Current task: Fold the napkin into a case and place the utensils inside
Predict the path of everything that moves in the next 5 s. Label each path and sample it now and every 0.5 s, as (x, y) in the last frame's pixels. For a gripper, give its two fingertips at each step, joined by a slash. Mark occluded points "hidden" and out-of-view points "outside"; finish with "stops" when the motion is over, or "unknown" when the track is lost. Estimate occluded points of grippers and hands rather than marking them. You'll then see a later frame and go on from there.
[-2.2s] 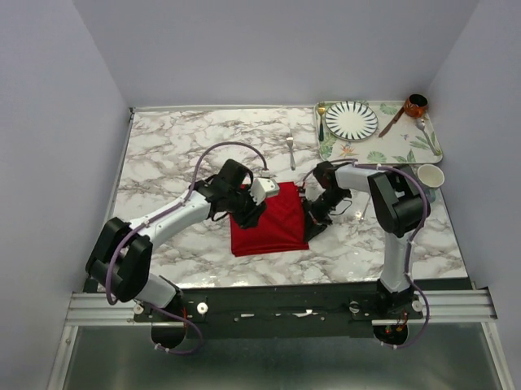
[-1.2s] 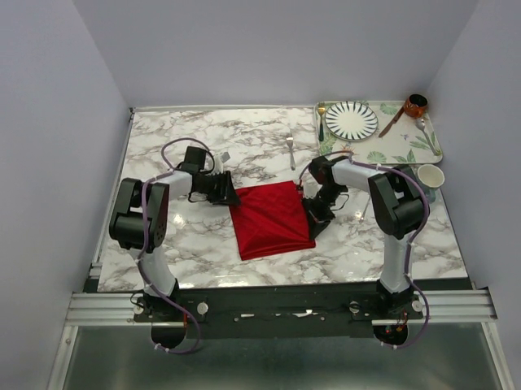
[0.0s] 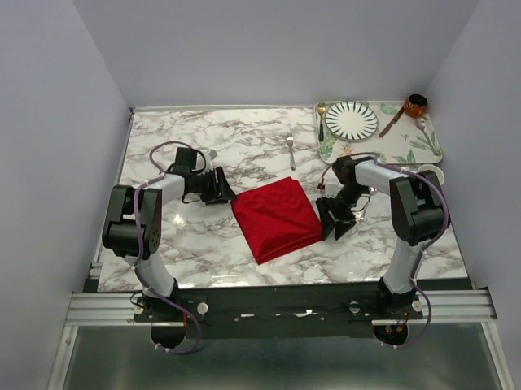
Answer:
red cloth napkin: (278, 219) (279, 219) (273, 221) (272, 223) (271, 222) (268, 214) stops
robot's left gripper: (228, 201)/(237, 197) (236, 201)/(238, 200) (234, 207)/(234, 207) (222, 214)/(229, 218) (230, 208)/(232, 210) (227, 225)/(228, 226) (236, 207)/(238, 211) (240, 228)/(242, 233) (286, 207)/(291, 217) (292, 214)/(297, 223) (292, 220)/(297, 229)
robot's right gripper: (323, 238)/(336, 238) (316, 235)/(327, 240) (318, 231)/(318, 231) (319, 229)/(319, 229) (319, 225)/(319, 225) (310, 205)/(314, 204) (310, 204)/(318, 206) (313, 207)/(317, 209) (317, 212)/(318, 212) (314, 207)/(316, 209) (314, 207)/(314, 207)

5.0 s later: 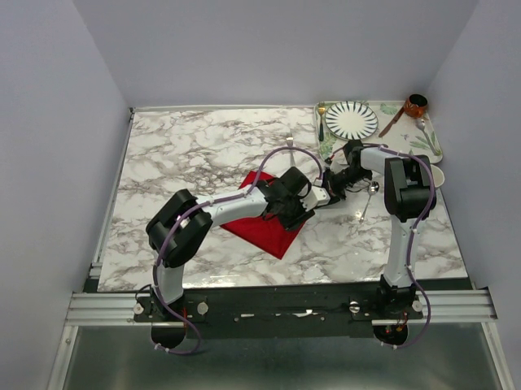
robot's left gripper: (292, 220)/(297, 229) (291, 230)/(292, 234) (291, 234)/(292, 236) (289, 224)/(294, 234) (298, 201)/(305, 209) (299, 203)/(306, 210) (301, 207)/(302, 209) (303, 210)/(303, 210) (301, 208)/(306, 213) (260, 187)/(264, 191) (252, 234)/(252, 235)

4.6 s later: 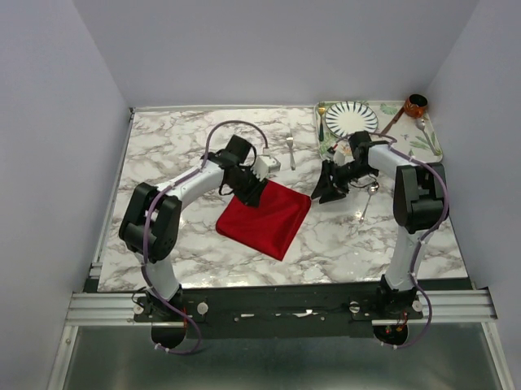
robot's left gripper: (255, 202)/(258, 206) (255, 240)/(255, 241) (257, 237)/(260, 242) (258, 206)/(269, 213) (255, 204)/(266, 202) (249, 209)/(259, 203) (257, 208)/(265, 204) (255, 217)/(263, 210) (252, 213)/(260, 209) (244, 202)/(252, 204) (246, 214)/(254, 218)
robot's right gripper: (312, 197)/(320, 202) (306, 200)/(309, 201) (305, 194)/(315, 197) (294, 188)/(306, 194) (268, 208)/(278, 219) (276, 210)/(284, 220) (273, 214)/(277, 221) (278, 227)/(280, 236) (284, 224)/(287, 230) (305, 194)/(314, 197) (301, 189)/(311, 192)

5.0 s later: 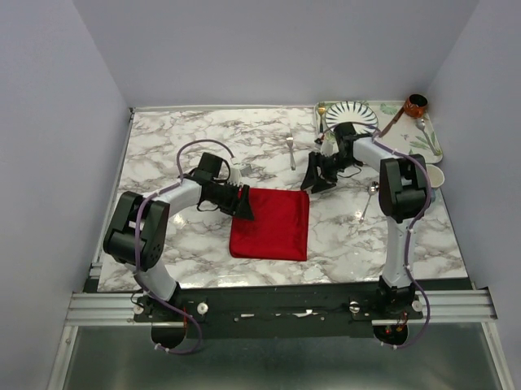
red cloth napkin: (269, 224) (269, 225) (269, 226) (269, 227) (269, 227) (270, 227) (271, 228) (273, 230) stops
robot's left gripper: (246, 214)/(254, 218) (246, 215)/(254, 219) (246, 215)/(254, 218) (247, 214)/(255, 216) (249, 213)/(256, 214) (254, 206)/(256, 209) (262, 236)/(262, 236) (264, 233)/(264, 233) (265, 233)/(265, 233) (265, 233)/(265, 233) (257, 230)/(257, 230)
robot's right gripper: (301, 189)/(311, 192) (301, 194)/(305, 195) (301, 196)/(301, 196) (291, 198)/(291, 198) (295, 221)/(295, 221) (296, 219)/(296, 219) (297, 219)/(297, 219) (298, 223)/(298, 223) (304, 235)/(304, 235) (303, 239)/(303, 239) (306, 243)/(306, 243)

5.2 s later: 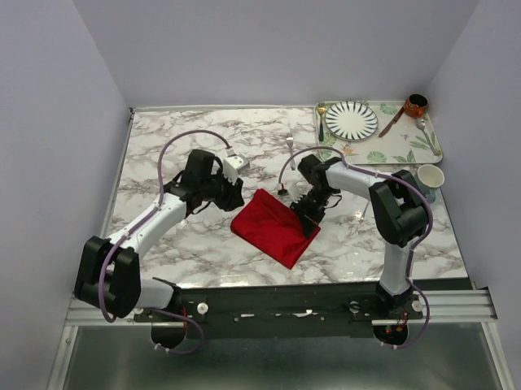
robot's left gripper: (240, 199)/(245, 203) (241, 188)/(252, 189) (251, 189)/(259, 188) (258, 193)/(260, 193) (257, 198)/(257, 198) (255, 203)/(255, 203) (251, 205)/(251, 205) (233, 186)/(239, 185) (258, 192)/(260, 191) (260, 203)/(260, 203) (259, 203)/(259, 203)
robot's right gripper: (306, 235)/(306, 235) (307, 233)/(307, 233) (307, 233)/(307, 233) (308, 233)/(308, 233) (310, 229)/(310, 229) (312, 234)/(312, 234) (309, 233)/(309, 233) (309, 220)/(309, 220) (308, 217)/(308, 217) (306, 215)/(306, 215) (303, 210)/(303, 202)

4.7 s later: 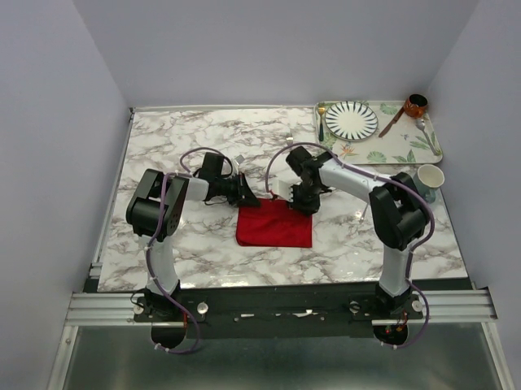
robot's left gripper: (259, 203)/(259, 203) (258, 203)/(258, 203) (258, 203)/(258, 203) (256, 191)/(260, 189) (281, 200)/(283, 198) (275, 202)/(277, 201) (275, 202)/(277, 201) (275, 202)/(278, 199) (278, 201)/(287, 192) (265, 198)/(269, 186) (246, 187)/(255, 182)
robot's right gripper: (307, 216)/(307, 213) (303, 199)/(305, 192) (305, 215)/(308, 213) (306, 224)/(307, 224) (306, 225)/(307, 224) (304, 224)/(306, 223) (291, 197)/(293, 197) (291, 223)/(293, 224) stops

